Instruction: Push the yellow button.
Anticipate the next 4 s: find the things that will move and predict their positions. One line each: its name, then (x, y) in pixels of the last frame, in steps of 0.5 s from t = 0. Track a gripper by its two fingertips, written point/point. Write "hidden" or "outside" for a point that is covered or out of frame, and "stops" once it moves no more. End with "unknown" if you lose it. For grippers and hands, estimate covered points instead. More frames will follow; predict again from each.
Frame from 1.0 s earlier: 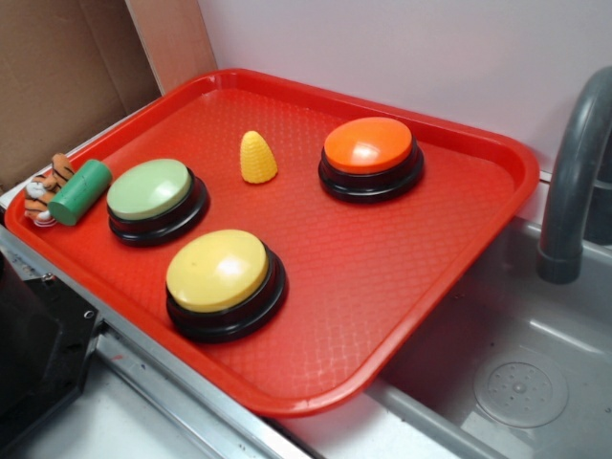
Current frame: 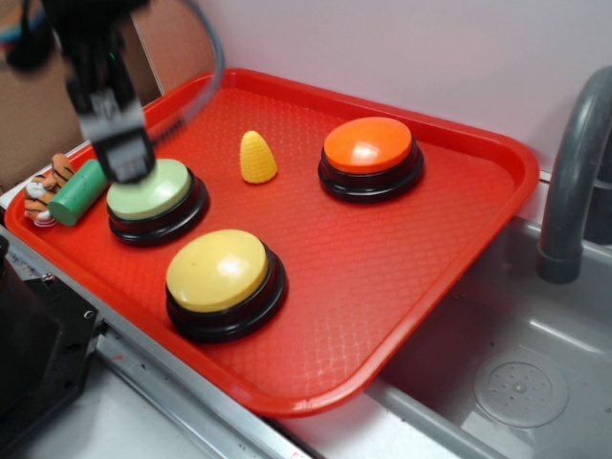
robot's right gripper: (116, 109)/(135, 164) (199, 222)/(218, 275) (223, 230)/(246, 278) (226, 238)/(250, 288) (194, 237)/(217, 289) (177, 179)/(198, 225) (179, 157)/(206, 201) (169, 146)/(199, 194) (153, 136)/(185, 184)

